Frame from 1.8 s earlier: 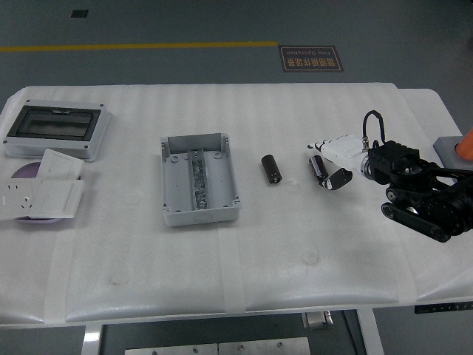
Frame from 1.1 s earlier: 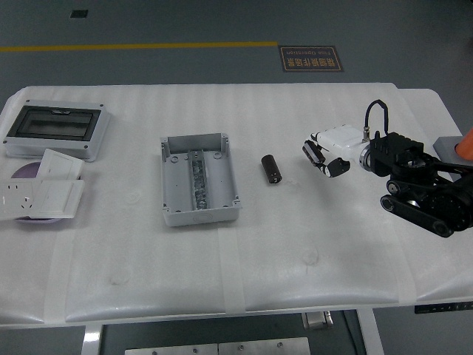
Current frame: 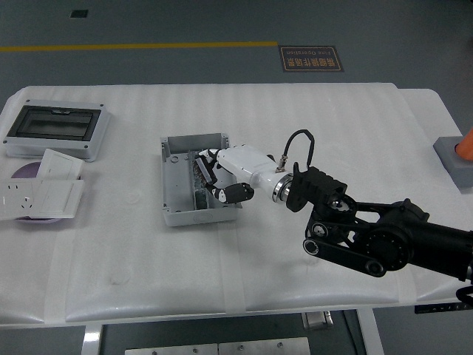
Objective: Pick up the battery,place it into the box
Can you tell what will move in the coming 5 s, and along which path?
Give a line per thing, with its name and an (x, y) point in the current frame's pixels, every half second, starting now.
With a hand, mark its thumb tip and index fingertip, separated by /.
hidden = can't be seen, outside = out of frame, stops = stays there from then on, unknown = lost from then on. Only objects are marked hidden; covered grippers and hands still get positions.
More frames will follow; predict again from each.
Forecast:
short dark cylindrical battery: (206, 171) (211, 173) (207, 188) (204, 197) stops
long dark cylindrical battery: (271, 169) hidden (271, 169) (271, 169) (271, 169) (271, 169) (271, 169) (273, 170) (265, 156) (229, 147) (197, 171)
white and black robot hand: (208, 186)/(197, 157) (213, 187)/(204, 159) (214, 194)/(203, 163) (225, 178)/(220, 142) (260, 177)/(256, 136) (270, 181)/(265, 144) (269, 184)/(265, 148) (271, 184)/(266, 152) (265, 170)/(258, 139) (230, 163)/(221, 129) (200, 190)/(188, 153)

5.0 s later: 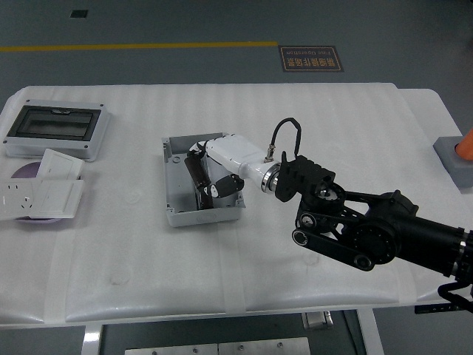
white and black robot hand: (200, 190)/(188, 153) (206, 191)/(196, 146) (247, 152)/(248, 106) (308, 125)/(323, 84) (329, 123)/(349, 85) (343, 120)/(366, 85) (369, 96)/(397, 61) (388, 88)/(418, 53) (378, 97)/(406, 61) (375, 100)/(402, 66) (372, 106)/(397, 73)

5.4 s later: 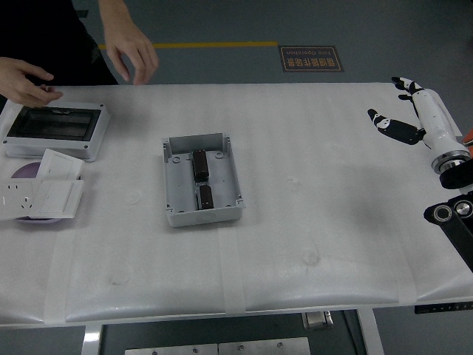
short dark cylindrical battery: (205, 197) (205, 197) (244, 185) (273, 177) stops
long dark cylindrical battery: (200, 166) (287, 164) (316, 166) (320, 168) (319, 168) (319, 168) (319, 168) (320, 168) (322, 168) (322, 167) (317, 166)
white and black robot hand: (369, 111)/(392, 78) (362, 120)/(383, 89) (358, 120)/(377, 90) (342, 125)/(357, 93) (312, 148)/(317, 113) (299, 177)/(295, 144) (305, 184)/(299, 154) (310, 177)/(305, 148) (321, 183)/(314, 154) (324, 182)/(313, 152) (319, 168)/(306, 140)
human hand on the left: (52, 77)/(61, 94) (194, 176)/(185, 188) (230, 148)/(217, 159) (239, 112)/(228, 123) outside outside outside outside outside outside outside
human hand on the right: (127, 79)/(137, 84) (275, 160)/(295, 164) (296, 161)/(325, 164) (177, 122)/(203, 125) (4, 70)/(15, 75) outside outside outside outside outside outside

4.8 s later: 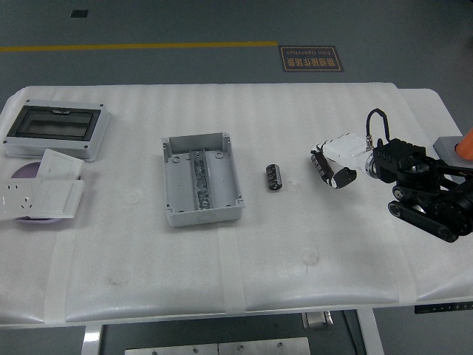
long dark cylindrical battery: (322, 166) (310, 164) (287, 166) (294, 166) stops
white and black robot hand: (326, 181)/(311, 152) (308, 147)/(298, 124) (264, 104)/(253, 88) (294, 155)/(282, 122) (300, 181)/(290, 136) (294, 181)/(283, 135) (294, 171)/(278, 134) (296, 164)/(277, 136) (297, 164)/(279, 135) (297, 171)/(283, 140) (295, 181)/(285, 139)

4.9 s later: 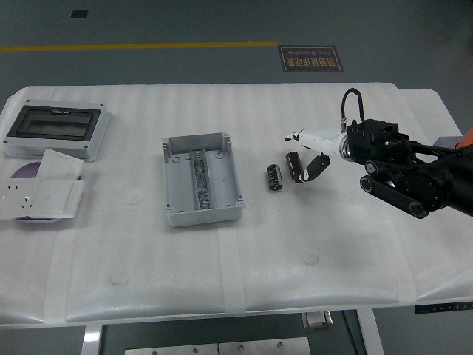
long dark cylindrical battery: (295, 166) (294, 166) (294, 166) (293, 166) (287, 153) (240, 126) (211, 160) (220, 183) stops
white and black robot hand: (296, 180)/(285, 139) (294, 181)/(285, 140) (297, 181)/(285, 143) (298, 179)/(285, 151) (293, 166)/(279, 138) (245, 143)/(232, 108) (216, 176)/(202, 141) (214, 201)/(204, 152) (279, 161)/(274, 115) (281, 193)/(273, 151) (275, 195)/(269, 152)

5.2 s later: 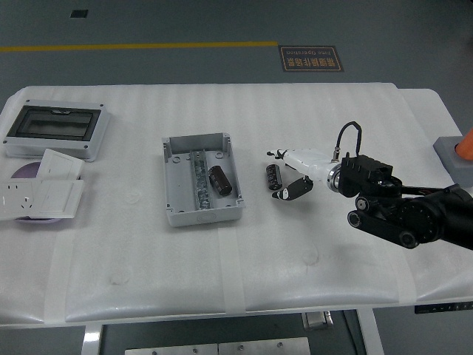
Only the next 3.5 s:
short dark cylindrical battery: (274, 177) (276, 180) (259, 148) (218, 159) (202, 197) stops
white and black robot hand: (273, 195)/(267, 153) (273, 193)/(273, 166) (256, 163)/(256, 132) (216, 170)/(212, 129) (202, 197)/(195, 145) (224, 138)/(235, 80) (266, 73)/(289, 22) (315, 45)/(328, 16)

